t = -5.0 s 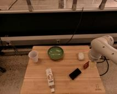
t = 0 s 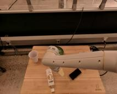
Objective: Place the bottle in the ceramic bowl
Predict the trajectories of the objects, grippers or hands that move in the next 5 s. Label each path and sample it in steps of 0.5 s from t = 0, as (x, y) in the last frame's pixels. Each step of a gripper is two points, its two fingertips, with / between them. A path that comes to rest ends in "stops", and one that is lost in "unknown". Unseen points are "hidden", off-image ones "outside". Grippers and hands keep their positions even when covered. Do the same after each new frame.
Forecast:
white labeled plastic bottle: (50, 79) (51, 80) (52, 81) (52, 81) (53, 82) (54, 82) (54, 83) (55, 84) (56, 84) (56, 85) (57, 86)
robot's right gripper: (62, 74)/(50, 66) (60, 76)/(48, 69) (59, 78)/(48, 71) (60, 79)/(48, 74) (60, 81)/(48, 75) (60, 81)/(48, 75) (60, 81)/(48, 75) (60, 81)/(48, 75) (60, 81)/(48, 75) (60, 82)/(48, 76) (60, 83)/(48, 78)

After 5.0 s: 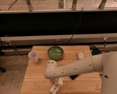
white labeled plastic bottle: (57, 86) (57, 86) (56, 86) (56, 86) (56, 86) (55, 86) (55, 86) (55, 86) (54, 86) stops
robot's right gripper: (60, 83)/(48, 78) (61, 84)/(49, 79) (61, 85)/(50, 80) (59, 85)/(52, 81) (56, 84)/(55, 83) (56, 84)/(54, 83) (56, 84)/(54, 83) stops

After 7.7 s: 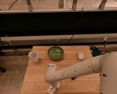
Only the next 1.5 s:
white labeled plastic bottle: (53, 87) (53, 87) (54, 83) (57, 74)
robot's right gripper: (54, 85)/(53, 84) (54, 85)/(53, 84) (56, 80)/(55, 80) (59, 70)/(58, 70)

